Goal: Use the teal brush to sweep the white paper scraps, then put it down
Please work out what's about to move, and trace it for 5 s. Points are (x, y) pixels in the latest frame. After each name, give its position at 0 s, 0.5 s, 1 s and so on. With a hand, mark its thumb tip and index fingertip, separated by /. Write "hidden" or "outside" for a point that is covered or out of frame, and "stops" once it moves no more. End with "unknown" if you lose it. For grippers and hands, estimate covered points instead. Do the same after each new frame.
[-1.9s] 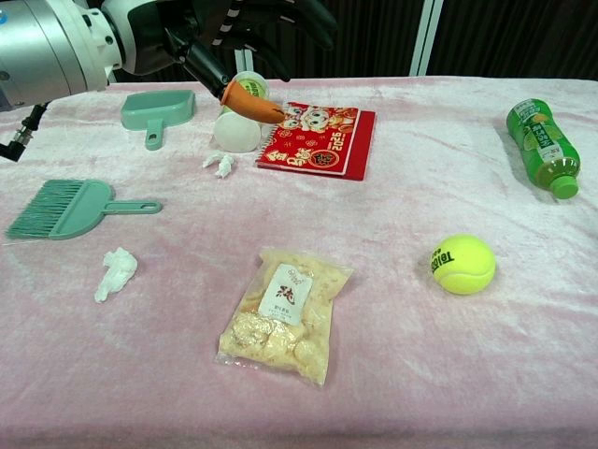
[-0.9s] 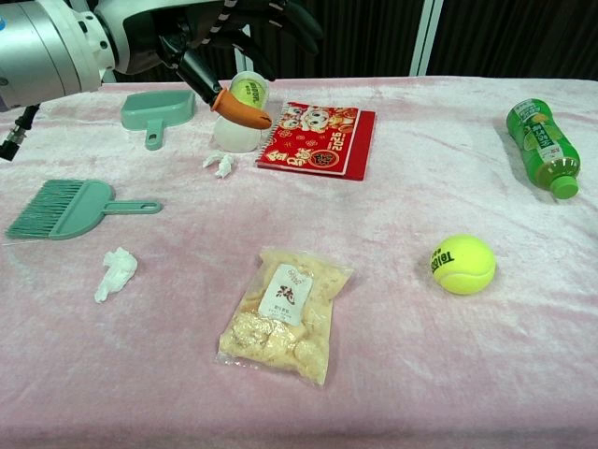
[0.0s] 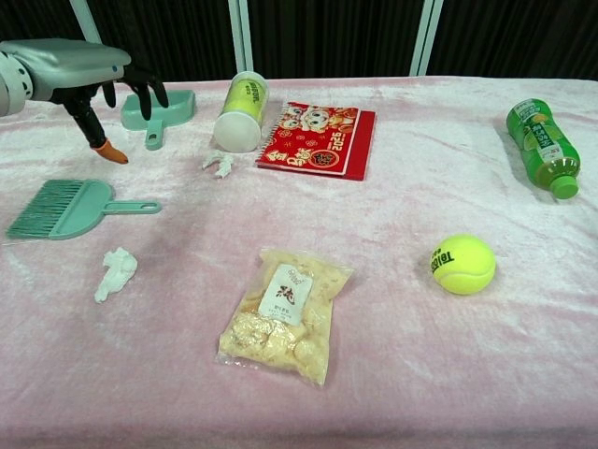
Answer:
teal brush: (79, 209) (79, 209) (79, 209) (79, 209) (79, 209) (79, 210) (79, 203) (53, 194) (20, 218) (32, 250) (85, 250)
five-fingered robot hand: (126, 161)/(148, 117) (120, 198)/(137, 162) (120, 210)/(132, 178) (118, 218)/(125, 192) (124, 220)/(128, 197) (128, 221)/(128, 201) (129, 214)/(128, 196) (107, 204)/(107, 186) (70, 221)/(70, 202) (84, 243)/(82, 222) (138, 230)/(129, 213)

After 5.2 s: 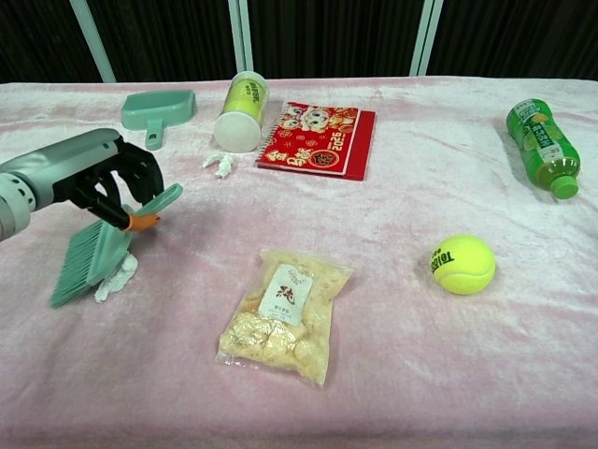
teal brush: (107, 243) (176, 209) (246, 103) (192, 134) (187, 211) (230, 176) (248, 94) (180, 116) (162, 123) (185, 126) (221, 139)
larger white paper scrap: (117, 273) (163, 261) (228, 251) (221, 254) (222, 254) (231, 251) (263, 238) stops
five-fingered robot hand: (159, 219)/(148, 203) (211, 172)/(194, 165) (260, 52)/(237, 41) (218, 84)/(199, 71) (219, 167)/(202, 159) (259, 132)/(240, 126) (275, 41)/(253, 34) (219, 87)/(206, 72) (202, 104)/(187, 92) (225, 110)/(210, 96) (255, 116)/(239, 105)

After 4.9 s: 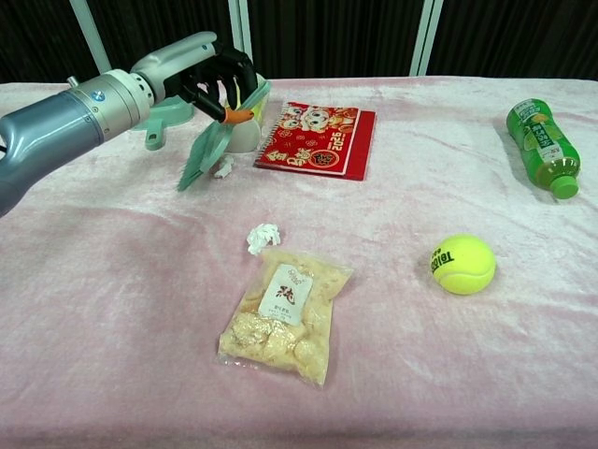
teal brush: (217, 138) (250, 127) (278, 94) (273, 82) (202, 125) (224, 140) (256, 132) (281, 108) (294, 71) (225, 94) (122, 148)
smaller white paper scrap: (220, 164) hidden (251, 156) (246, 160) (246, 160) (246, 160) (256, 160) (283, 160) (295, 155) stops
five-fingered robot hand: (252, 115)/(236, 105) (275, 91)/(259, 82) (293, 43)/(276, 33) (294, 18)/(274, 9) (235, 96)/(216, 87) (251, 106)/(232, 99) (280, 94)/(260, 87) (298, 63)/(278, 56) (304, 16)/(285, 14) (260, 60)/(244, 41) (171, 140)/(156, 124)

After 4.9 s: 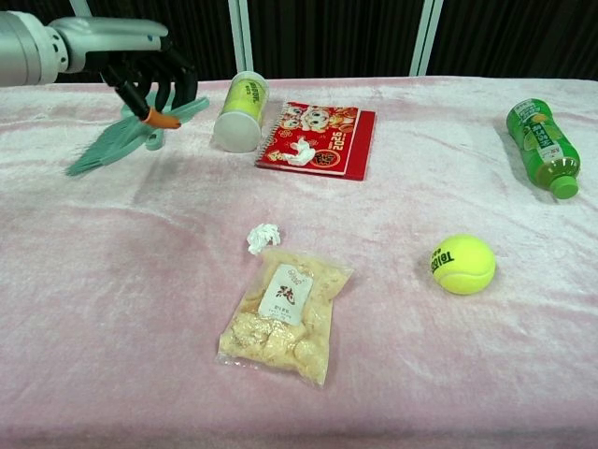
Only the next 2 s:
teal brush: (131, 137) (96, 179) (90, 203) stops
five-fingered robot hand: (179, 124)/(161, 108) (147, 184)/(142, 168) (134, 199)/(165, 162) (103, 141)/(148, 90) outside

